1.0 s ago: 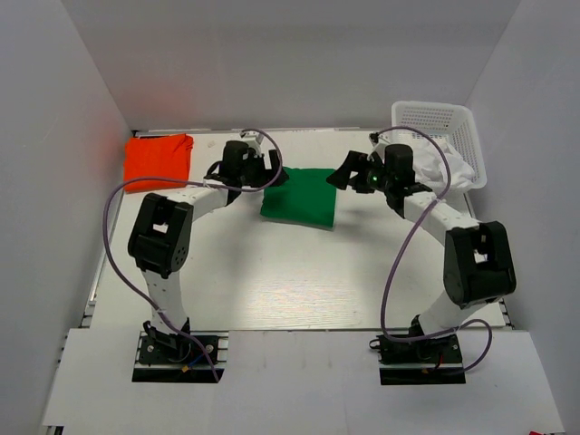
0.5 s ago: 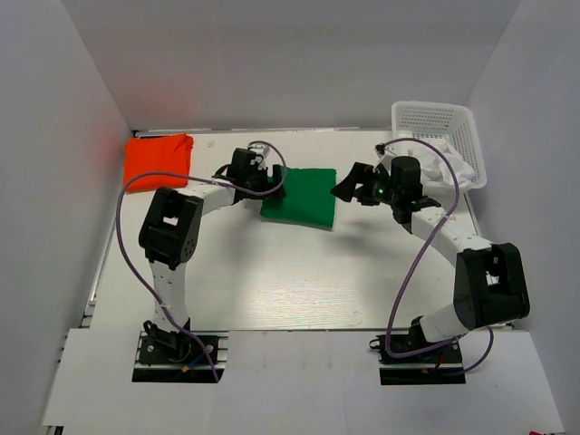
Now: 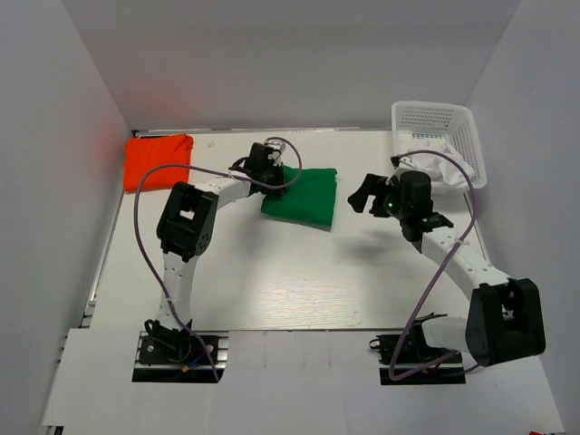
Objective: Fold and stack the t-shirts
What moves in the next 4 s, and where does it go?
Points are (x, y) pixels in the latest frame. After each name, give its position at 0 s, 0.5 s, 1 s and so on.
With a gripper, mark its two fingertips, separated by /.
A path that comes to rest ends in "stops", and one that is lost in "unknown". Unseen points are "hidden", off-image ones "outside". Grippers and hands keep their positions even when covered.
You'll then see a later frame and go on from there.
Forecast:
folded green t-shirt: (301, 197) (280, 190) (228, 169) (203, 164) (181, 161) (160, 158) (155, 157) stops
robot's left gripper: (282, 192)/(284, 192) (261, 177)/(261, 177) (211, 147)/(211, 147) (183, 126)/(183, 126) (161, 128)/(161, 128) (137, 144)/(148, 147) (129, 136)/(156, 137) (201, 153)/(228, 151) (216, 213)/(241, 209)
robot's right gripper: (349, 198)/(373, 201) (361, 205)/(386, 209) (362, 206)/(388, 209) (358, 202)/(384, 206) (358, 195)/(383, 199) (358, 190)/(385, 195) (359, 188)/(385, 192) (353, 206)/(377, 210) (351, 218)/(374, 221)

